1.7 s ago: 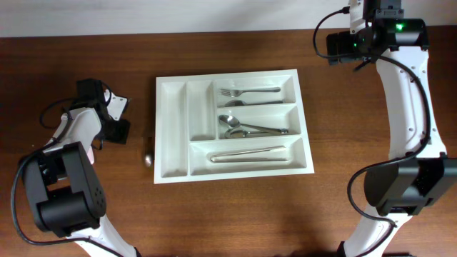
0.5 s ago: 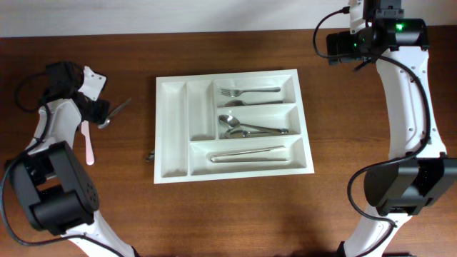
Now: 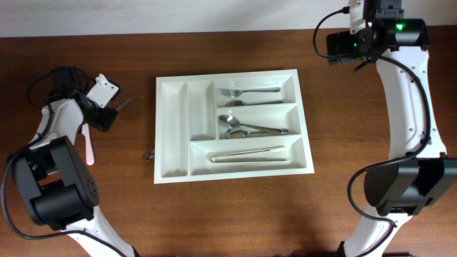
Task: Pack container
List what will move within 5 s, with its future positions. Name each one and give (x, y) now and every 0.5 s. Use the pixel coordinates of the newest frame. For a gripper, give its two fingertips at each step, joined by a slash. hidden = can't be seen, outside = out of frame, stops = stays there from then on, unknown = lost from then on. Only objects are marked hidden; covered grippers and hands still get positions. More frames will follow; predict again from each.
small metal teaspoon: (114, 114) (114, 114) (110, 115) (107, 116) (108, 117) (108, 117) (107, 116) (107, 116) (107, 116) (105, 115) (101, 108)
robot's left gripper: (94, 109)/(113, 119) (104, 116)/(114, 122) (106, 113)/(109, 114) (101, 92)/(107, 95) (106, 105)/(115, 109) (114, 111)/(114, 111) (114, 112)/(114, 112) (114, 112)/(114, 112) (114, 113)/(114, 113) (114, 113)/(114, 113) (108, 104)/(108, 104)

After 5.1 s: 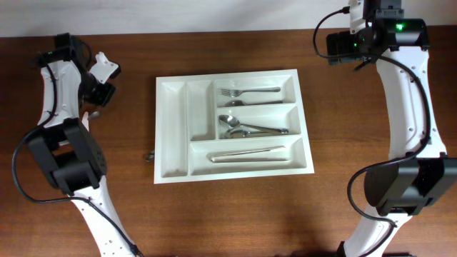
white cutlery tray: (231, 126) (231, 126) (231, 126) (231, 126) (231, 126) (231, 126) (231, 126) (231, 126) (236, 126) (250, 126) (256, 126)
small metal teaspoon: (101, 106) (150, 95) (184, 94) (196, 104) (198, 111) (199, 112) (199, 112) (199, 112) (203, 111) (216, 112) (221, 112)
robot's left gripper: (108, 100)/(108, 100) (156, 72)/(156, 72) (196, 82)/(196, 82) (199, 94)/(204, 93) (175, 84)/(193, 81) (111, 69)/(132, 66) (117, 92)/(136, 92) (139, 118)/(153, 118) (146, 120)/(160, 121) (165, 121)/(178, 124) (156, 120)/(169, 123)

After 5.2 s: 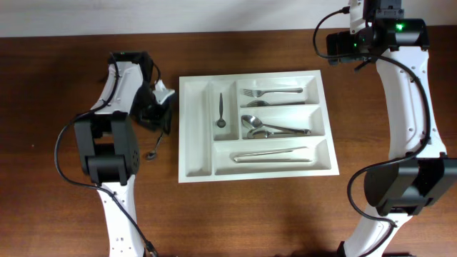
small metal teaspoon: (156, 143) (156, 143) (156, 143) (156, 143) (156, 143) (156, 146) hidden hidden hidden (226, 105) (226, 108)
robot's left gripper: (157, 128)/(169, 130) (154, 135)/(166, 137) (143, 107)/(157, 112) (150, 147)/(163, 150) (148, 154)/(161, 157) (151, 157)/(157, 159) (148, 134)/(155, 135) (164, 99)/(172, 99) (207, 100)/(214, 100) (216, 105)/(229, 104) (172, 98)/(187, 97)

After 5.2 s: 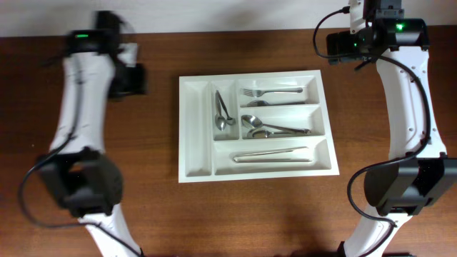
pale pink plastic knife: hidden (88, 138) (88, 138) (88, 138) (89, 139) (95, 140) (137, 126) (181, 111) (200, 113) (199, 123) (199, 123)
robot's left gripper: (123, 94)/(143, 91) (72, 125)/(92, 121) (79, 145)/(98, 142) (75, 138)/(93, 135) (85, 146)/(97, 143) (96, 146)/(97, 146) (120, 90)/(122, 90) (200, 100)/(202, 100) (194, 118)/(208, 117) (143, 80)/(173, 71) (92, 80)/(121, 65)

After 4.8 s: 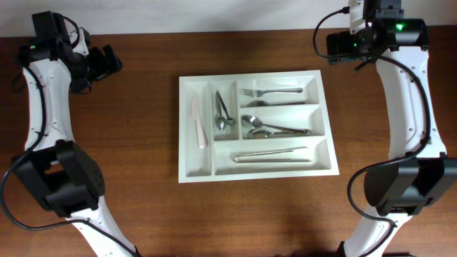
robot's left gripper: (93, 79)/(122, 64) (92, 80)/(121, 65) (92, 80)/(120, 65) (92, 80)/(121, 65) (92, 80)/(120, 65) (92, 80)/(120, 65) (92, 80)/(121, 65) (92, 80)/(121, 65) (92, 79)/(120, 64) (63, 39)/(117, 36) (57, 146)/(120, 157)
robot's right gripper: (331, 51)/(369, 45) (331, 51)/(369, 45) (416, 40)/outside (450, 178)/outside (356, 143)/(397, 146) (341, 146)/(377, 153) (338, 150)/(374, 157) stops

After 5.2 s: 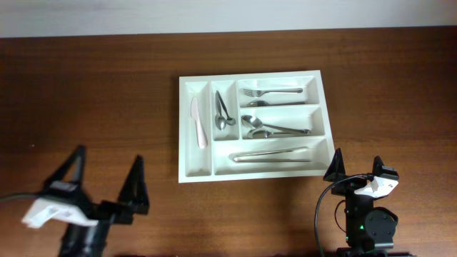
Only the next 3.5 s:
robot's left gripper: (86, 144)/(139, 153) (117, 140)/(159, 148) (118, 148)/(158, 153) (90, 160)/(129, 149) (102, 161)/(141, 154) (116, 165)/(153, 162) stops

